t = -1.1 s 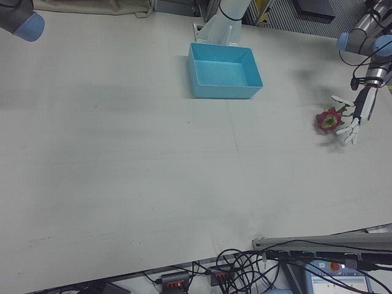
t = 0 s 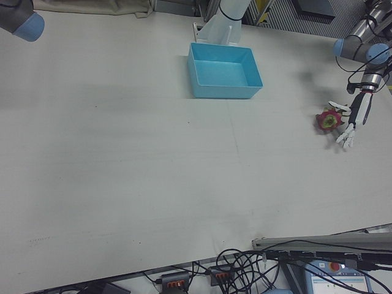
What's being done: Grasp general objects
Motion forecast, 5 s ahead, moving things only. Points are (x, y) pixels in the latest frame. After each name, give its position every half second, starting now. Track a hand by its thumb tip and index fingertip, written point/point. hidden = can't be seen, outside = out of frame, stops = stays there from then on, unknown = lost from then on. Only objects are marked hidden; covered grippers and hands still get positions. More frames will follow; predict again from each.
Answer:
red dragon fruit: (330, 119) (330, 119) (330, 119) (330, 119) (330, 119) (329, 116) (329, 113) (332, 104) (336, 95) (339, 86) (315, 66)
five-fingered robot hand: (329, 102)/(336, 142) (325, 100)/(332, 140) (325, 101)/(331, 138) (324, 101)/(330, 135) (323, 102)/(328, 133) (327, 108)/(332, 129) (330, 115)/(335, 125) (336, 109)/(340, 118) (343, 101)/(345, 110) (348, 93)/(349, 101) (320, 70)/(321, 82)

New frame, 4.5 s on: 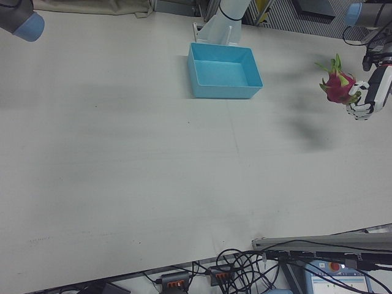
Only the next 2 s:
red dragon fruit: (340, 86) (316, 67) (294, 51) (279, 44) (264, 37)
five-fingered robot hand: (350, 94)/(350, 102) (321, 71)/(322, 83) (295, 52)/(297, 66) (277, 45)/(280, 59) (260, 37)/(263, 52)

